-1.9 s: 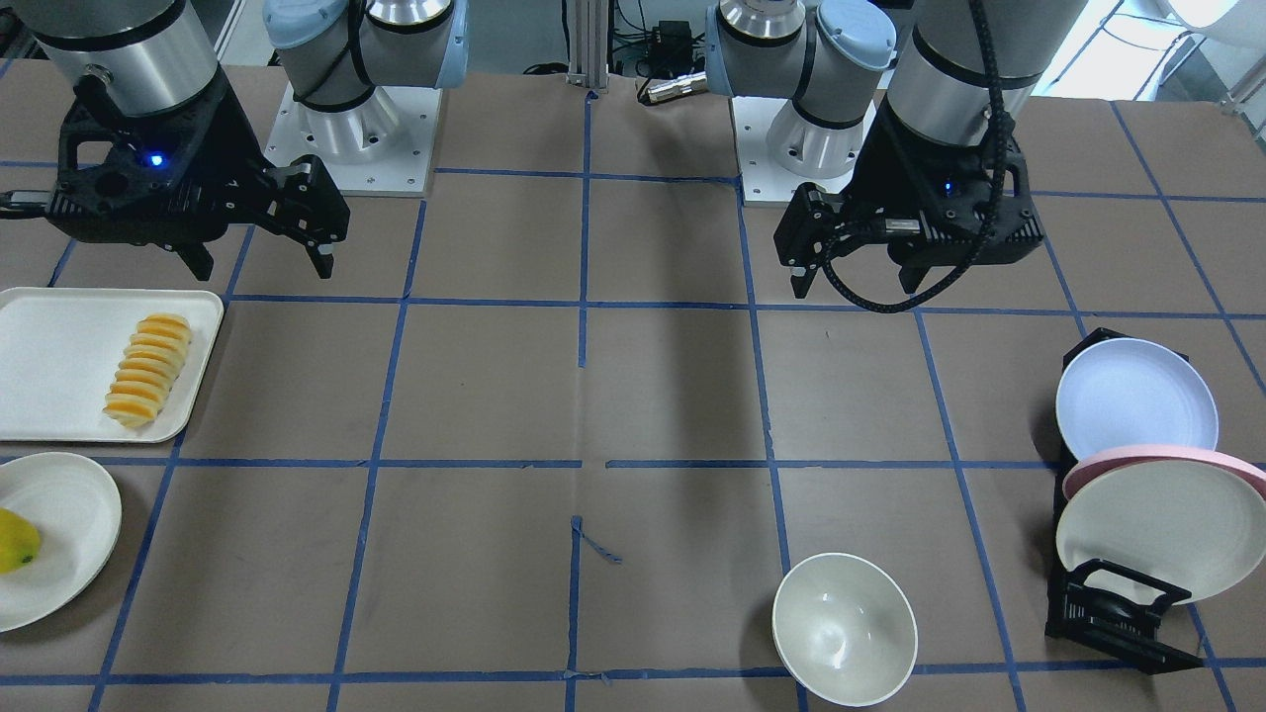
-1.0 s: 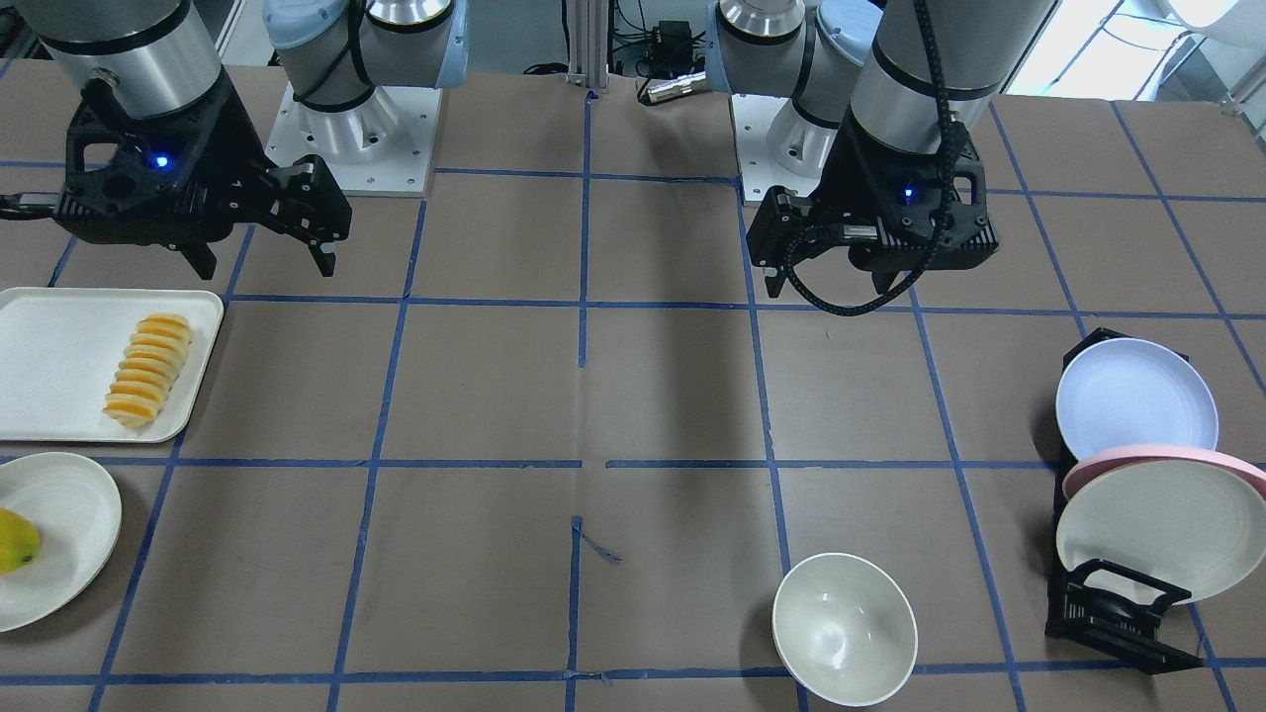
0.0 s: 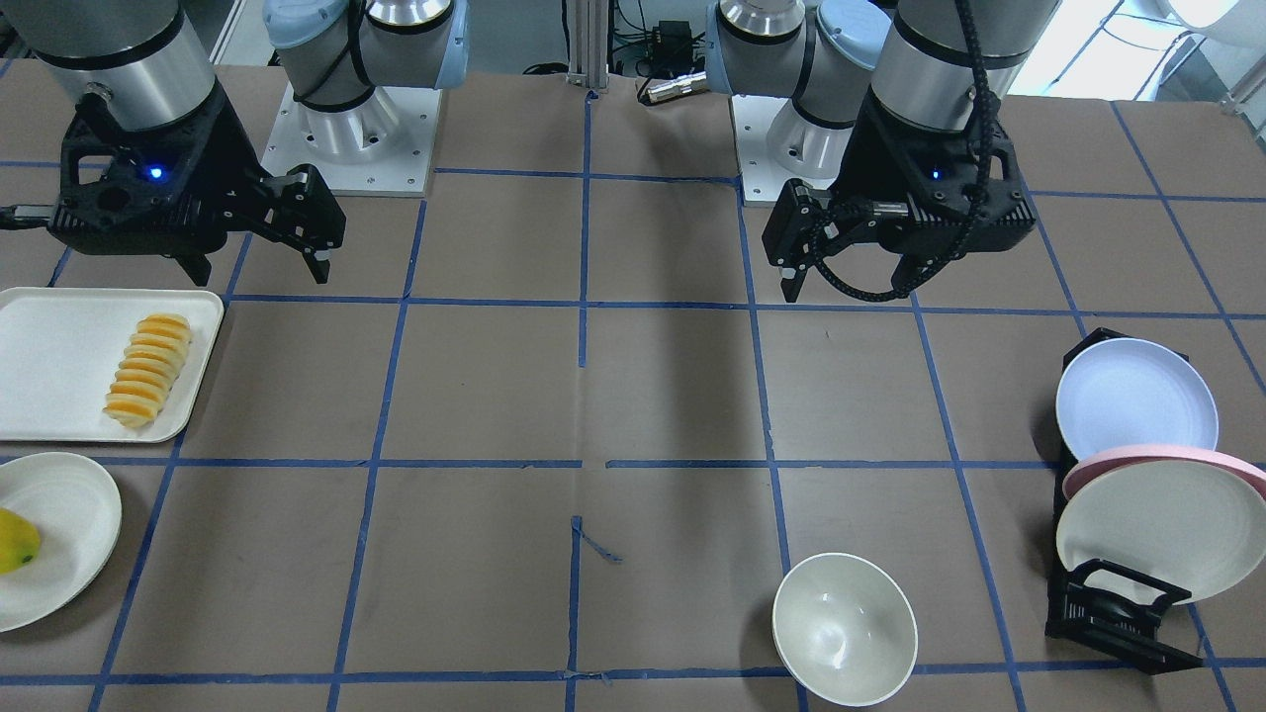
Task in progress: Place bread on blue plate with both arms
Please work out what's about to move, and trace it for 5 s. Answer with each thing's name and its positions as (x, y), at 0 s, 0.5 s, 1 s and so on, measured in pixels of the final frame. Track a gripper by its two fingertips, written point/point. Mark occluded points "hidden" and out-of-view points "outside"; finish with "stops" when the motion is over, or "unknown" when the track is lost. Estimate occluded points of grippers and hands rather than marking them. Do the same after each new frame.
robot's left gripper: (891, 287)/(792, 291) (926, 306)/(825, 312) (1079, 268)/(984, 296) outside/(1238, 273) outside (1224, 294)/(1205, 350) (1206, 327)/(1190, 382) (1193, 353)/(1182, 392) (1181, 371)/(1179, 378) (1178, 366)/(1178, 366) (1176, 351)/(1176, 351)
robot's right gripper: (322, 276)/(213, 278) (319, 277)/(212, 278) (284, 278)/(179, 281) (215, 297)/(116, 303) (144, 333)/(54, 333) (117, 373)/(33, 373) (154, 378)/(77, 379) (183, 377)/(111, 378) (187, 379)/(118, 381) (184, 382)/(119, 384) (167, 370)/(92, 370)

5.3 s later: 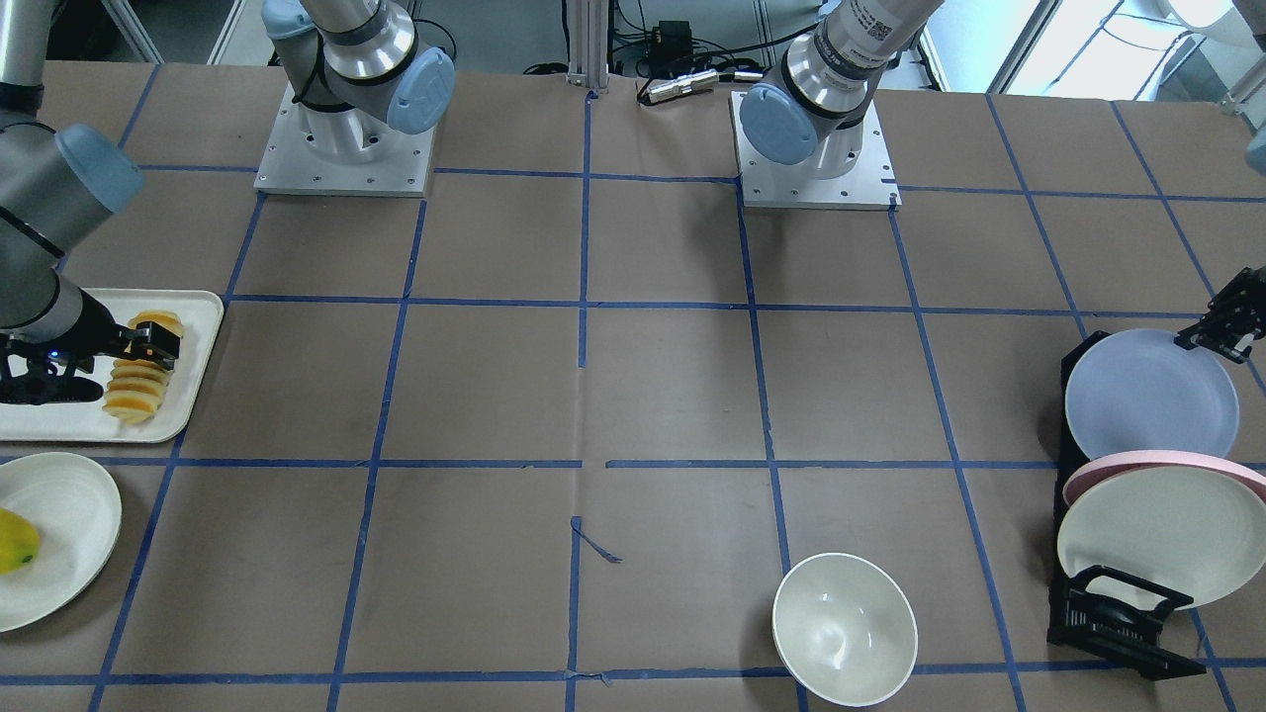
sliced yellow bread loaf: (142, 366) (142, 366) (143, 367) (144, 368) (117, 372) (87, 376) (132, 386) (195, 396) (295, 403) (449, 441) (563, 458)
blue plate: (1151, 401) (1160, 360) (1096, 335) (985, 321) (824, 382) (659, 447) (616, 458) (588, 465) stops
robot's left gripper: (1180, 343)/(1180, 343) (1188, 312)/(1188, 312) (1192, 235)/(1192, 235) (1059, 267)/(1059, 267) (901, 325)/(901, 325) (740, 407)/(740, 407) (663, 425)/(663, 425) (683, 432)/(662, 438) (764, 377)/(690, 395) (823, 242)/(729, 240) (839, 244)/(742, 238)
robot's right gripper: (169, 363)/(94, 365) (170, 363)/(95, 367) (175, 368)/(101, 372) (171, 374)/(110, 378) (149, 378)/(125, 380) (89, 389)/(81, 389) (118, 413)/(109, 414) (197, 400)/(188, 401) (297, 412)/(289, 413) (431, 452)/(423, 452) (574, 477)/(566, 477)

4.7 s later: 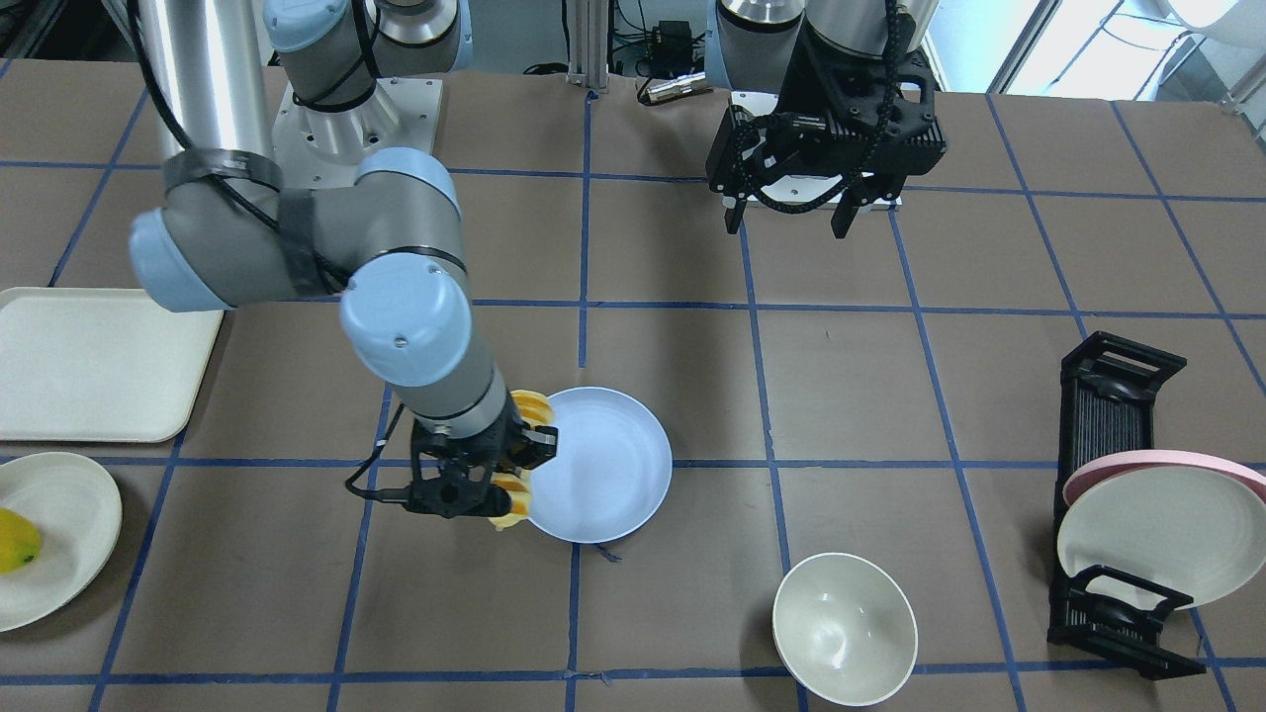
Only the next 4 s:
sliced yellow bread loaf: (518, 459) (598, 457) (593, 458) (578, 460) (564, 461) stops
robot's left gripper: (831, 231)/(735, 227) (852, 262)/(756, 256) (870, 287)/(775, 279) (866, 288)/(768, 273) (879, 285)/(781, 272) (901, 280)/(801, 270) (908, 281)/(807, 272) (909, 282)/(808, 273) (903, 265)/(805, 256)
robot's right gripper: (508, 468)/(500, 468) (596, 472)/(589, 471) (610, 467)/(572, 463) (607, 470)/(532, 463) (450, 433)/(357, 430) (365, 294)/(258, 296) (367, 295)/(261, 298) (362, 306)/(255, 310) (361, 307)/(254, 311)

